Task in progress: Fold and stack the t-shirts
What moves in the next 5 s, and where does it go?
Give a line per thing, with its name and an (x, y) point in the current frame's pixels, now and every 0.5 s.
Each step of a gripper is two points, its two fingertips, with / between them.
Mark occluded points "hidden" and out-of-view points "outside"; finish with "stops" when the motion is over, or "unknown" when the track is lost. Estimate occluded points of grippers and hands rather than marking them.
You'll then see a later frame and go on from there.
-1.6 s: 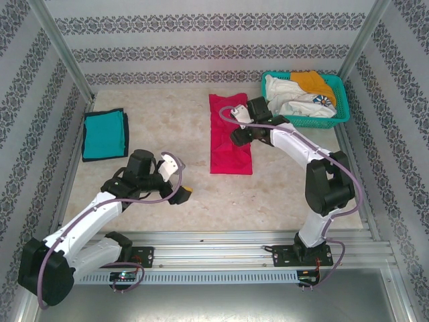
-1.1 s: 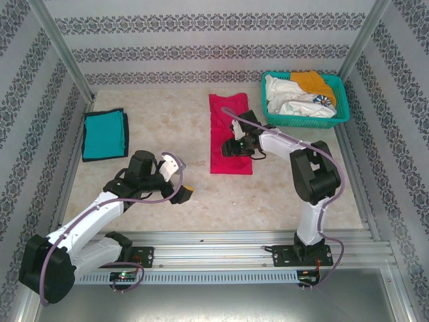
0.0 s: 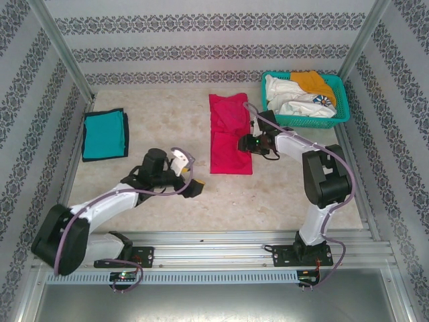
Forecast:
red t-shirt: (231, 135) (231, 135) (231, 135) (231, 135) (231, 135) (231, 135) (226, 149) (224, 160) stops
robot's left gripper: (192, 169)/(204, 184) (213, 166)/(224, 182) (213, 166)/(224, 181) (213, 166)/(224, 181) (197, 153)/(215, 163) (171, 147)/(192, 148) (167, 152)/(188, 152) (174, 156)/(194, 152) (196, 145)/(205, 142) (202, 142)/(208, 140) (198, 142)/(206, 139)
robot's right gripper: (240, 147)/(250, 149) (244, 144)/(251, 147) (247, 144)/(248, 144) (246, 131)/(249, 132) (240, 137)/(254, 136) (223, 139)/(234, 136) (223, 160)/(231, 158) (220, 181)/(232, 177) (221, 185)/(231, 169) (226, 198)/(230, 180) (229, 204)/(232, 186)

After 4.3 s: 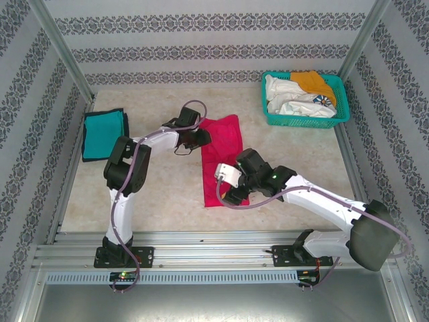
robot's left gripper: (201, 143)/(208, 141) (202, 141)/(206, 140) (194, 139)/(202, 136) (193, 140)/(201, 137) (194, 140)/(200, 138) (197, 141)/(202, 139) (200, 140)/(204, 138) (200, 139)/(202, 138) (201, 145)/(201, 145) (201, 158)/(201, 158) (202, 161)/(202, 161)
robot's right gripper: (224, 195)/(229, 177) (228, 201)/(231, 183) (227, 209)/(228, 192) (223, 202)/(223, 197) (223, 200)/(223, 199) (223, 200)/(223, 199) (223, 200)/(223, 199) (223, 200)/(223, 199) (222, 203)/(222, 202) (221, 185)/(221, 184) (220, 157)/(220, 156)

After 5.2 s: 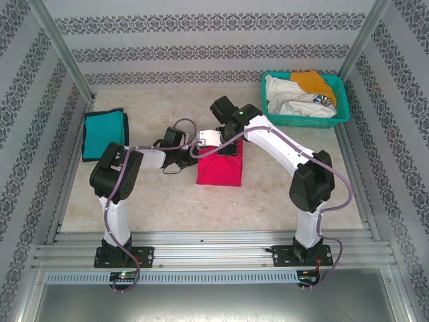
red t-shirt: (220, 163) (220, 160) (221, 157) (221, 154) (221, 152) (221, 151) (221, 151) (221, 151) (219, 150) (210, 159) (209, 157)
robot's left gripper: (202, 161)/(202, 161) (202, 162)/(202, 162) (202, 162)/(202, 162) (202, 162)/(202, 162) (202, 162)/(202, 162) (192, 166)/(198, 163) (202, 157)/(207, 154) (205, 152)/(205, 152) (203, 154)/(203, 154) (192, 168)/(194, 167) (186, 170)/(200, 164)
robot's right gripper: (220, 151)/(220, 150) (221, 143)/(221, 142) (221, 137)/(221, 136) (220, 136)/(220, 135) (216, 135)/(220, 121) (223, 122)/(240, 115) (228, 140)/(241, 141) (228, 141)/(233, 141) (228, 136)/(228, 136) (221, 140)/(226, 140) (221, 136)/(237, 136)

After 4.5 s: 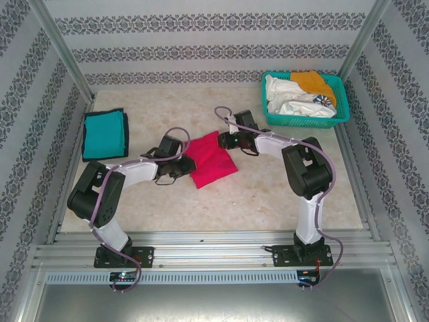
red t-shirt: (210, 159) (209, 157) (208, 155) (208, 154) (208, 154) (208, 154) (208, 153) (196, 149) (162, 142) (125, 131) (117, 129)
robot's left gripper: (191, 169)/(194, 168) (186, 169)/(200, 164) (193, 156)/(203, 151) (185, 156)/(199, 150) (189, 158)/(199, 154) (197, 156)/(204, 152) (202, 154)/(203, 154) (188, 144)/(189, 144) (155, 136)/(156, 136) (122, 125)/(123, 125) (103, 115)/(104, 115)
robot's right gripper: (220, 140)/(226, 139) (221, 136)/(237, 136) (215, 153)/(228, 156) (219, 151)/(233, 156) (216, 152)/(225, 155) (214, 153)/(221, 156) (209, 151)/(220, 154) (209, 155)/(226, 151) (186, 163)/(201, 150) (166, 166)/(178, 151) (154, 167)/(165, 150)

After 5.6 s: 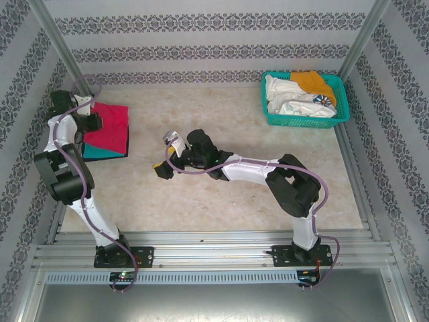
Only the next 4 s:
robot's left gripper: (98, 124)/(99, 124) (82, 129)/(100, 127) (81, 118)/(105, 115) (91, 130)/(112, 124) (107, 126)/(130, 122) (124, 162)/(148, 162) (127, 152)/(149, 152) stops
robot's right gripper: (154, 167)/(165, 151) (154, 168)/(166, 153) (154, 168)/(166, 153) (159, 171)/(170, 157) (193, 156)/(209, 145) (271, 141)/(296, 141) (287, 149)/(310, 153) (281, 146)/(304, 148) (281, 146)/(304, 148)

